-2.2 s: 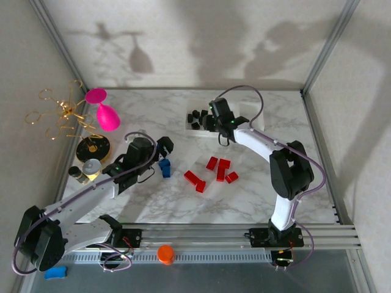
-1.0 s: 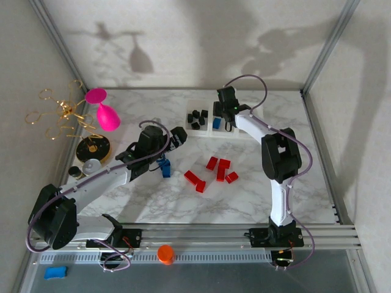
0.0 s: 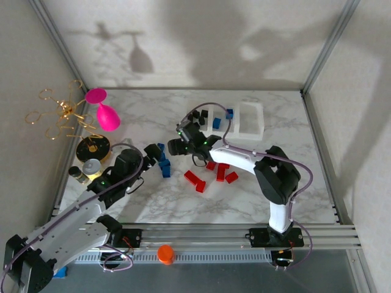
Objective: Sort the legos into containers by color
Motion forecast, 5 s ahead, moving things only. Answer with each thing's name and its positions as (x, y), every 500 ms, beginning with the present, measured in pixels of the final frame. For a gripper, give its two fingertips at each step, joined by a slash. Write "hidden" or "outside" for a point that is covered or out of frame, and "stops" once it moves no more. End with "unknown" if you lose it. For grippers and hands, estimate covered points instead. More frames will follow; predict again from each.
blue lego brick: (164, 164) (164, 164) hidden hidden hidden hidden hidden hidden hidden (226, 128) (226, 128)
robot's left gripper: (138, 159)/(155, 148) (127, 166)/(143, 153) (123, 168)/(139, 154) (123, 169)/(139, 154) (123, 169)/(139, 154) (133, 163)/(148, 150) (146, 157)/(162, 145) (148, 153)/(164, 141) (143, 152)/(160, 140) (135, 161)/(151, 149) (125, 165)/(141, 152)
robot's right gripper: (172, 146)/(187, 144) (157, 158)/(171, 154) (157, 165)/(170, 159) (159, 165)/(169, 160) (163, 161)/(172, 157) (193, 131)/(202, 131) (219, 118)/(229, 118) (220, 112)/(232, 112) (209, 117)/(223, 116) (179, 152)/(194, 150) (161, 172)/(177, 168)

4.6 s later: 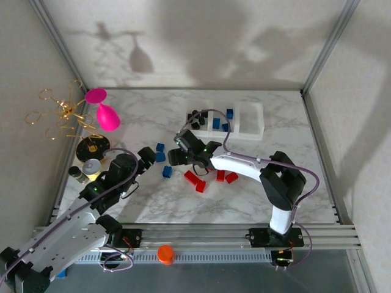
blue lego brick: (167, 172) hidden (167, 172) hidden hidden hidden hidden hidden hidden (218, 115) (218, 115)
robot's left gripper: (132, 163)/(149, 150) (124, 166)/(140, 152) (124, 166)/(140, 152) (126, 165)/(142, 152) (129, 164)/(146, 152) (148, 153)/(165, 143) (161, 146)/(178, 138) (160, 145)/(178, 137) (151, 146)/(169, 137) (136, 156)/(154, 145) (125, 162)/(142, 149)
robot's right gripper: (173, 157)/(188, 154) (161, 172)/(176, 169) (163, 170)/(176, 167) (169, 170)/(176, 168) (172, 156)/(178, 155) (213, 121)/(219, 122) (221, 111)/(227, 112) (220, 110)/(230, 111) (198, 124)/(211, 124) (172, 142)/(187, 140) (157, 148)/(173, 145)

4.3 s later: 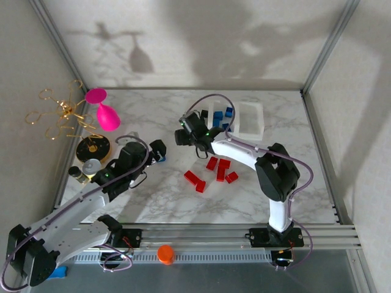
blue lego brick: (160, 157) hidden hidden hidden hidden hidden hidden (223, 120) hidden (227, 118) (227, 118)
robot's left gripper: (142, 154)/(160, 144) (129, 160)/(146, 148) (124, 162)/(140, 149) (123, 163)/(139, 150) (123, 163)/(139, 150) (132, 161)/(148, 149) (147, 157)/(164, 147) (151, 154)/(168, 144) (150, 152)/(168, 143) (140, 154)/(158, 144) (128, 160)/(146, 148)
robot's right gripper: (180, 136)/(195, 134) (162, 148)/(177, 145) (154, 152)/(169, 148) (156, 156)/(168, 153) (162, 156)/(170, 153) (189, 129)/(197, 128) (223, 115)/(231, 117) (221, 112)/(232, 112) (217, 110)/(229, 111) (181, 132)/(194, 130) (157, 148)/(172, 145)

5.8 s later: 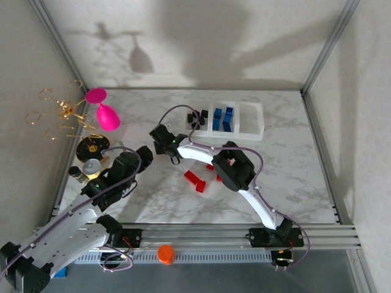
robot's left gripper: (126, 162)/(144, 149) (126, 162)/(144, 149) (133, 159)/(151, 148) (152, 158)/(170, 149) (158, 152)/(176, 143) (159, 151)/(177, 142) (163, 153)/(181, 145) (165, 157)/(182, 148) (164, 159)/(182, 151) (164, 158)/(183, 150) (168, 158)/(186, 151)
robot's right gripper: (161, 146)/(172, 143) (165, 146)/(171, 145) (175, 135)/(181, 134) (208, 124)/(214, 124) (218, 117)/(224, 117) (218, 114)/(228, 115) (210, 137)/(223, 137) (204, 165)/(215, 165) (205, 163)/(215, 163) (207, 160)/(213, 159) (210, 149)/(216, 149)

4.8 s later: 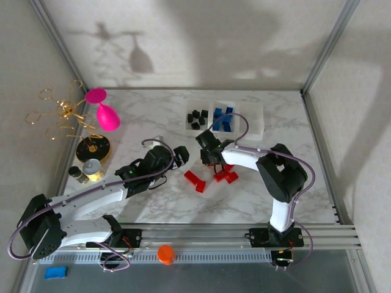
red lego brick: (211, 161) hidden hidden (251, 123) hidden hidden (247, 120) (247, 120) (247, 120) hidden (247, 120)
robot's left gripper: (165, 158)/(184, 151) (175, 158)/(193, 152) (183, 156)/(201, 150) (183, 152)/(202, 147) (181, 151)/(200, 146) (173, 157)/(191, 151) (173, 161)/(191, 155) (173, 162)/(191, 156) (172, 163)/(190, 157) (173, 158)/(192, 152) (174, 154)/(193, 148)
robot's right gripper: (207, 158)/(213, 157) (225, 135)/(231, 136) (249, 119)/(255, 121) (249, 113)/(257, 114) (241, 116)/(252, 119) (225, 146)/(239, 146) (219, 163)/(235, 161) (225, 163)/(236, 162) (227, 161)/(233, 160) (243, 133)/(249, 134) (248, 116)/(253, 118)

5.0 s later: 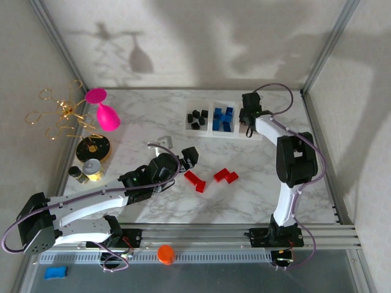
long red lego brick: (221, 175) (221, 175) (221, 175) (221, 175) hidden hidden (218, 173) (219, 169) (231, 149) (246, 129) (248, 122)
robot's left gripper: (174, 154)/(193, 148) (172, 153)/(191, 147) (168, 154)/(187, 148) (166, 161)/(185, 156) (160, 166)/(179, 161) (160, 166)/(178, 161) (159, 166)/(178, 161) (160, 166)/(178, 161) (167, 159)/(186, 155) (174, 155)/(193, 150) (175, 153)/(194, 149)
robot's right gripper: (248, 116)/(253, 118) (246, 113)/(256, 116) (232, 123)/(244, 125) (218, 155)/(232, 156) (211, 181)/(226, 182) (210, 176)/(225, 178) (212, 169)/(222, 170) (215, 167)/(221, 167) (238, 136)/(244, 138) (250, 113)/(256, 116) (249, 112)/(259, 115)

